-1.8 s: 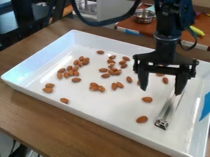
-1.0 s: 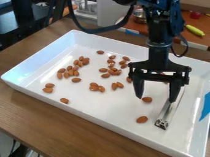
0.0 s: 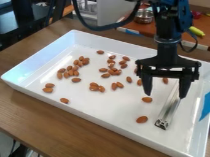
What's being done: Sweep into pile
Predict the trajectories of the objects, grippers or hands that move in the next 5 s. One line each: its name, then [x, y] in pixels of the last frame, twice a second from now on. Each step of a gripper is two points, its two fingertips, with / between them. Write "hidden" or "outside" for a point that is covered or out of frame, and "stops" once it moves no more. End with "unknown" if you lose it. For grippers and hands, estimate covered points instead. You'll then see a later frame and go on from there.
silver metal bar: [171, 101] [172, 102] [172, 102] [146, 90] [112, 78] [78, 68] [65, 66] [66, 64] [95, 63] [127, 70] [159, 78]
brown almonds: [100, 74] [100, 74] [100, 74] [99, 74] [94, 72] [84, 68] [78, 68] [74, 68] stops
black robot gripper: [148, 95]/[181, 99] [155, 99]/[181, 102] [162, 104]/[181, 105] [139, 92]/[153, 94] [106, 79]/[119, 82] [73, 68]/[84, 71] [60, 65]/[72, 68] [61, 62]/[73, 65] [89, 61]/[103, 64] [120, 70]/[135, 73] [151, 79]/[167, 82]

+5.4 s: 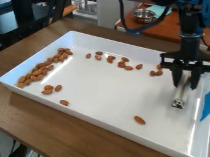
silver metal bar: [185, 84] [186, 87] [170, 79] [137, 70] [108, 64] [95, 62] [82, 50] [80, 43] [124, 70] [169, 96] [175, 106]
brown almonds: [74, 68] [76, 68] [77, 68] [74, 67] [69, 66] [65, 66] [63, 65] stops
black robot gripper: [177, 87]/[193, 89] [178, 90]/[193, 92] [162, 82]/[177, 84] [130, 72]/[144, 74] [102, 66]/[115, 67] [89, 63]/[102, 64] [76, 50]/[89, 51] [73, 43]/[87, 44] [117, 71]/[133, 72] [161, 99]/[179, 99] [167, 108]/[186, 108]

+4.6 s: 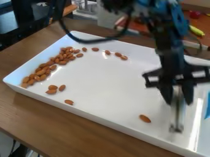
silver metal bar: [178, 102] [175, 107] [171, 111] [138, 101] [105, 90] [82, 80] [65, 73] [71, 71] [90, 69] [109, 67] [123, 65]
brown almonds: [61, 65] [61, 65] [61, 65] [60, 64] [60, 63] [59, 62] stops
black robot gripper: [170, 104]/[189, 105] [167, 109]/[186, 109] [164, 114]/[182, 114] [131, 103]/[147, 104] [98, 92]/[111, 94] [76, 81]/[89, 84] [60, 73]/[72, 77] [66, 71]/[77, 74] [84, 69]/[97, 72] [103, 68]/[116, 70] [116, 67]/[129, 68]

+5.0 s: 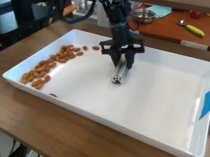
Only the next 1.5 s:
silver metal bar: [123, 65] [113, 60] [89, 56] [97, 50]
black robot gripper: [116, 67]/[129, 68] [107, 61]/[119, 62] [83, 56]/[95, 57] [91, 51]/[104, 51]

